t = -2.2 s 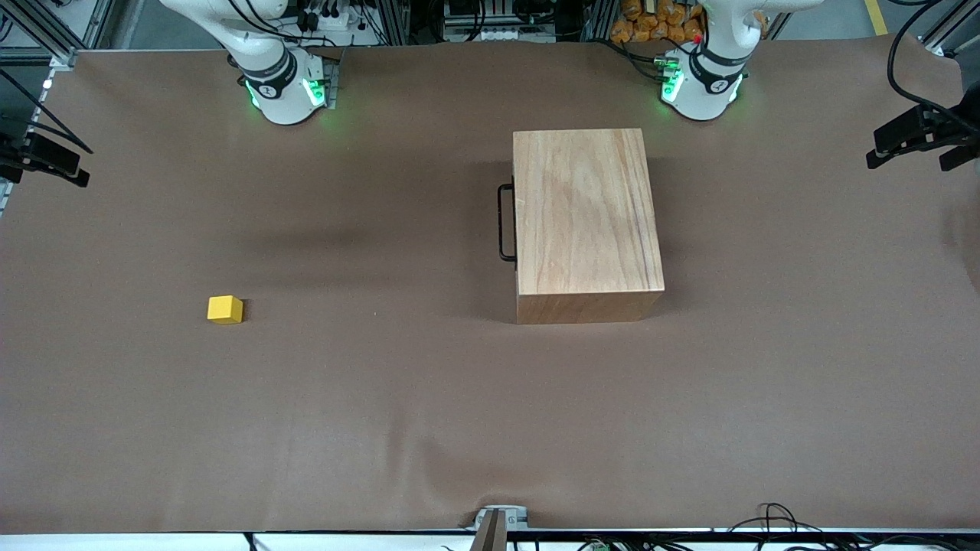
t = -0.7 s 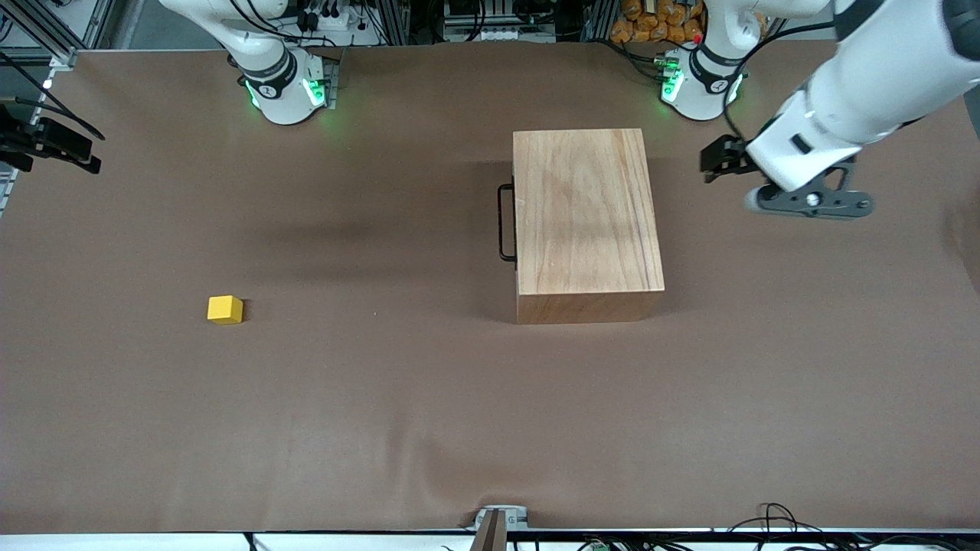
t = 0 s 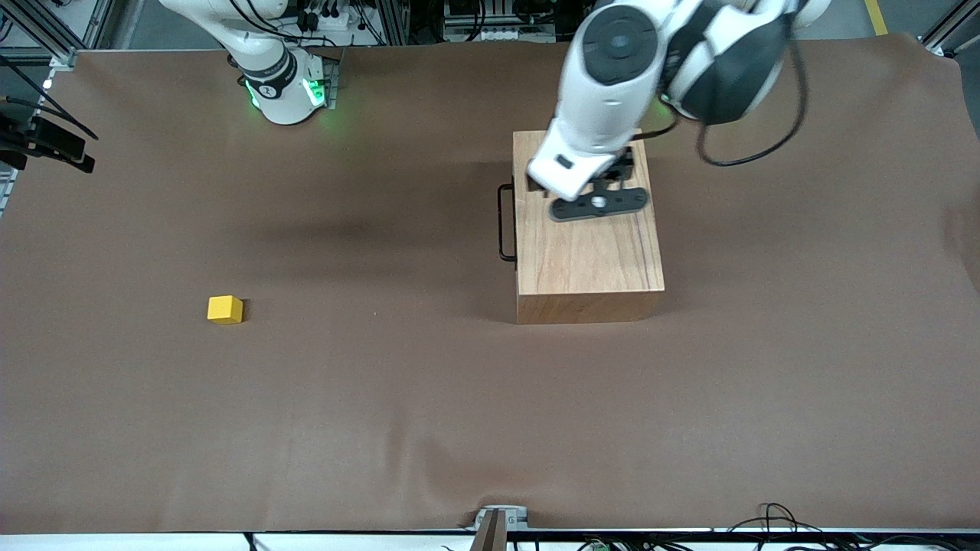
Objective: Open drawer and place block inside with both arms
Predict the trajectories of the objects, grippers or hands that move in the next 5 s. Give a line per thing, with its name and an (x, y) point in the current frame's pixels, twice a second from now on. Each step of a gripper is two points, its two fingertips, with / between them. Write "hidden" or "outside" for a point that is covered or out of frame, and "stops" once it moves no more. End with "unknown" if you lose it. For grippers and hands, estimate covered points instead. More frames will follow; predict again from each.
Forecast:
wooden drawer with black handle: (574, 223) (574, 223) (574, 223) (574, 223) (574, 223) (574, 223) (569, 223) (553, 223) (541, 223) (530, 223) (525, 223)
robot's left gripper: (548, 192)/(602, 185) (471, 201)/(520, 194) (451, 210)/(495, 200) (453, 216)/(495, 209) (461, 222)/(502, 215) (463, 224)/(504, 217) (455, 229)/(496, 223) (434, 228)/(475, 225) (422, 221)/(464, 219) (409, 219)/(451, 219) (405, 219)/(447, 219)
robot's right gripper: (28, 164)/(91, 167) (24, 165)/(87, 168) (27, 153)/(90, 155) (24, 141)/(88, 144) (30, 144)/(93, 146) (32, 153)/(95, 156) (43, 178)/(104, 180) (49, 179)/(109, 180) (55, 179)/(115, 181) stops

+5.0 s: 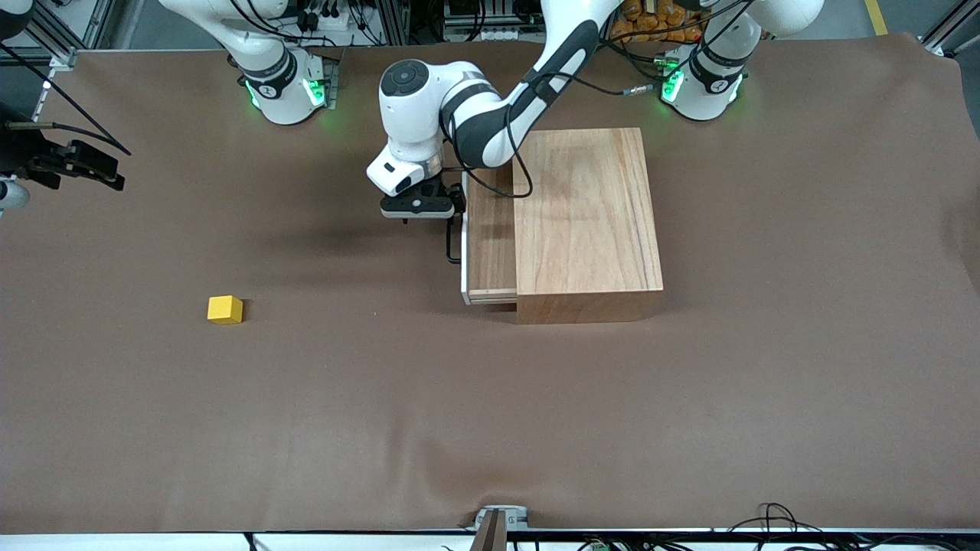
yellow block: (225, 309) (225, 309) (225, 309) (225, 309) (225, 309) (225, 309) (225, 309) (225, 311) (225, 312) (184, 302) (172, 295)
wooden drawer with black handle: (525, 223) (511, 223) (504, 223) stops
robot's left gripper: (405, 219)/(447, 219) (393, 214)/(435, 216) (381, 206)/(423, 211) (370, 195)/(413, 201) (384, 192)/(432, 195) (462, 226)/(516, 229) (530, 254)/(586, 257) (633, 272)/(692, 277) (713, 266)/(774, 274) (767, 197)/(833, 205) (840, 140)/(911, 147)
robot's right gripper: (61, 184)/(121, 184) (74, 193)/(132, 193) (85, 204)/(141, 204) (120, 231)/(171, 231) (160, 261)/(206, 260) (183, 286)/(225, 285) (196, 298)/(237, 297) (210, 307)/(248, 306) (217, 312)/(239, 311) (166, 300)/(193, 297) (154, 300)/(185, 294)

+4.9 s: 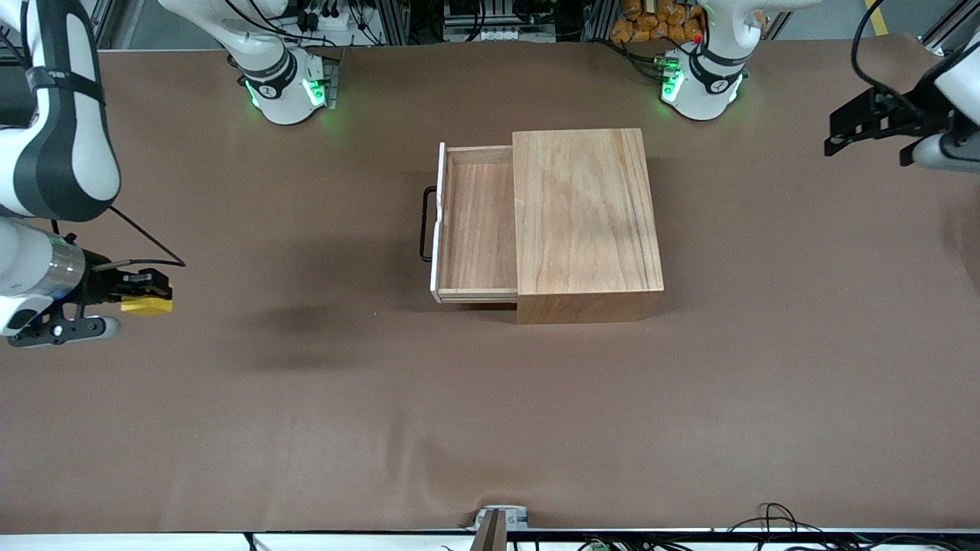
yellow block: (147, 297) (236, 288) (361, 239) (442, 209) (472, 203) stops
robot's left gripper: (828, 150)/(898, 158) (849, 119)/(921, 125) (844, 138)/(914, 144) (855, 171)/(924, 175) (864, 175)/(934, 173) stops
robot's right gripper: (137, 298)/(168, 294) (225, 290)/(255, 283) (349, 239)/(379, 234) (440, 218)/(467, 209) (455, 211)/(480, 203) (462, 204)/(488, 200) (454, 205)/(496, 198) (431, 209)/(477, 205) (346, 223)/(396, 224) (184, 206)/(239, 204) (59, 168)/(117, 167)

